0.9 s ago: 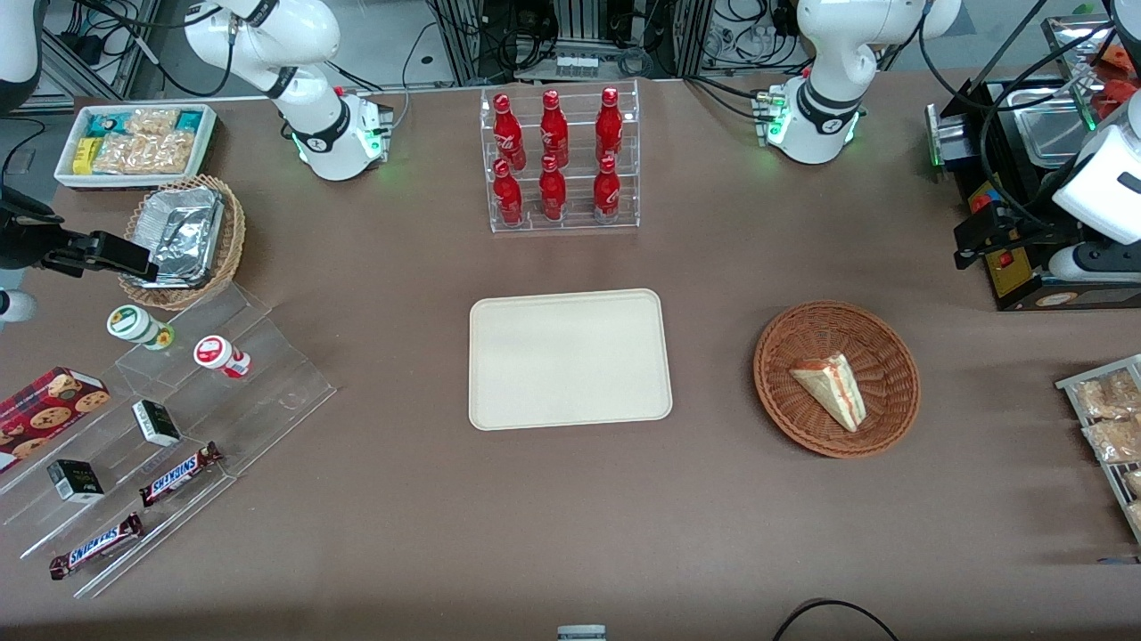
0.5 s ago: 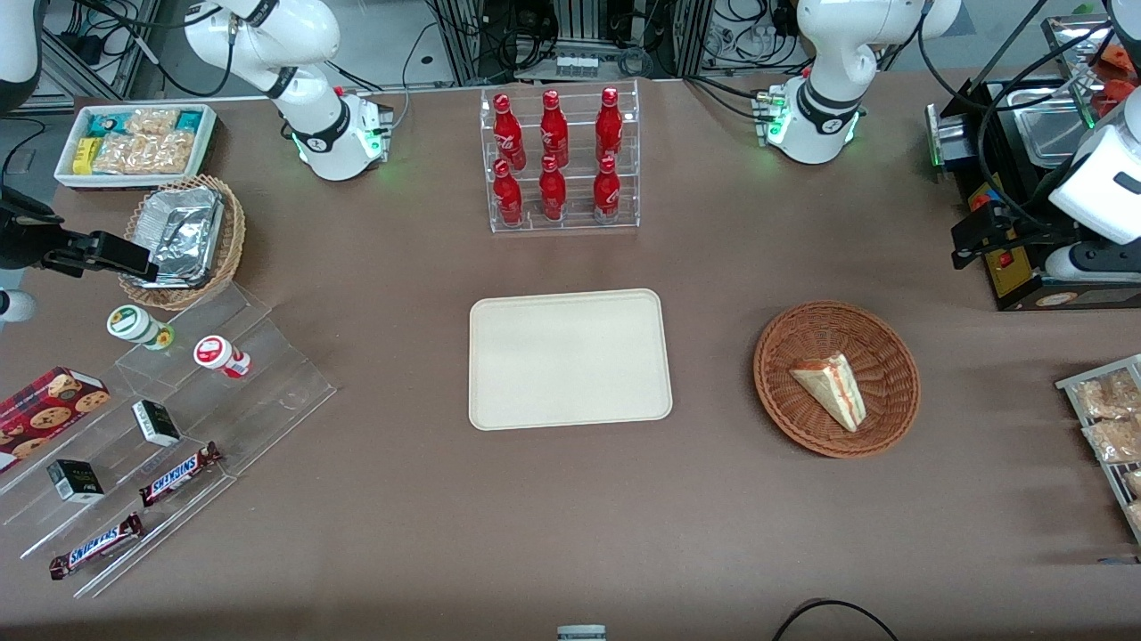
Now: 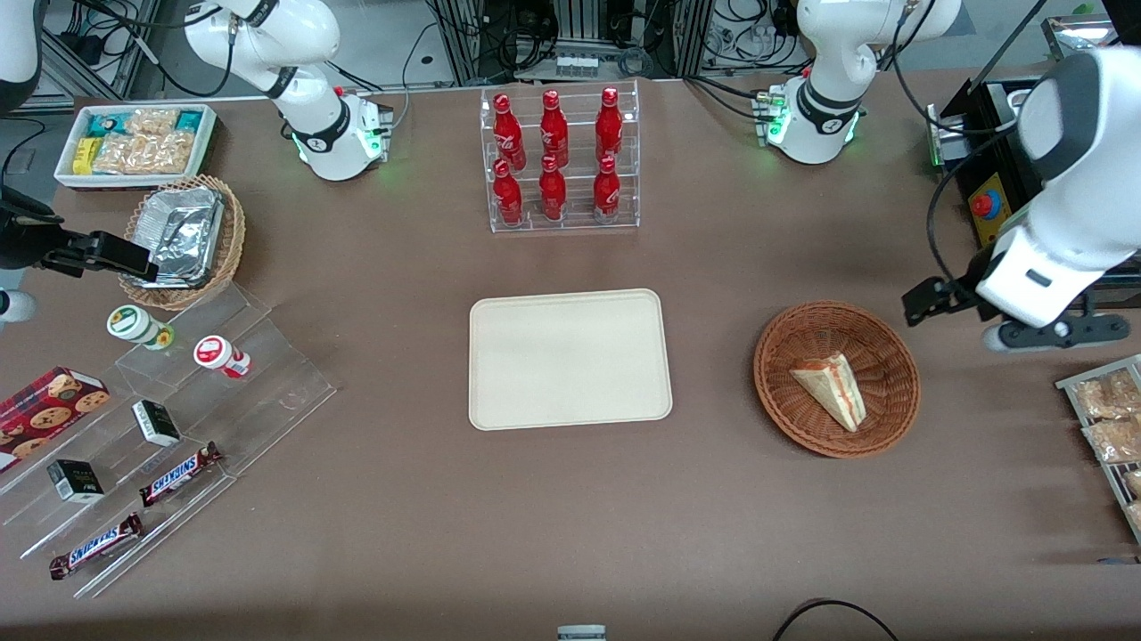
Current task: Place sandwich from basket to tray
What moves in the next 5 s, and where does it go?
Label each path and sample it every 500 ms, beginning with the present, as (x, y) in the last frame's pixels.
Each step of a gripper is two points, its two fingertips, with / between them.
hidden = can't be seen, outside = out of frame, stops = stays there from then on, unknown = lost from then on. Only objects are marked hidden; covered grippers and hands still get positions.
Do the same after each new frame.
wedge sandwich: (831, 388) (831, 388) (831, 388) (831, 388) (831, 388) (831, 388) (834, 386) (816, 371) (729, 367) (641, 363) (589, 368)
gripper: (911, 320)/(978, 314) (863, 356)/(915, 342) (838, 375)/(878, 351) (825, 383)/(864, 358) (818, 385)/(856, 361) (817, 382)/(843, 366) (834, 374)/(846, 367) (813, 348)/(822, 345) (705, 330)/(714, 329) (627, 325)/(636, 325) (584, 339)/(593, 339)

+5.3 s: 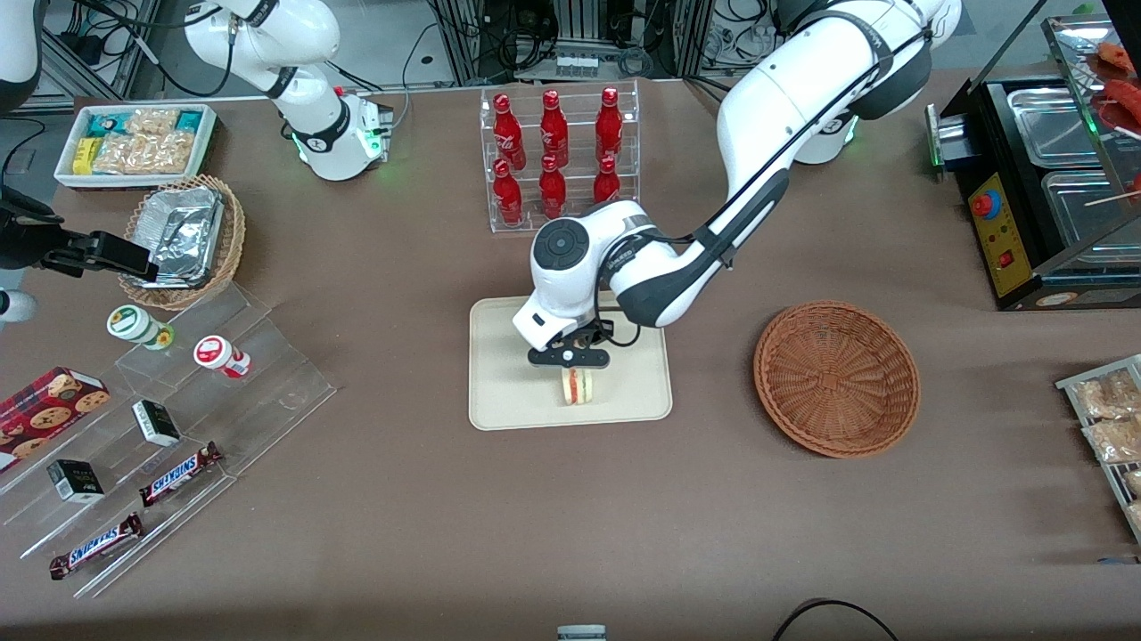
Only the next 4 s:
gripper: (572, 347)/(580, 347) (565, 344)/(572, 344) (555, 340)/(576, 341) (540, 351)/(590, 350) (621, 360)/(680, 345) (743, 316)/(811, 303) (821, 295)/(892, 285) (902, 273)/(975, 266) (952, 268)/(1026, 260)

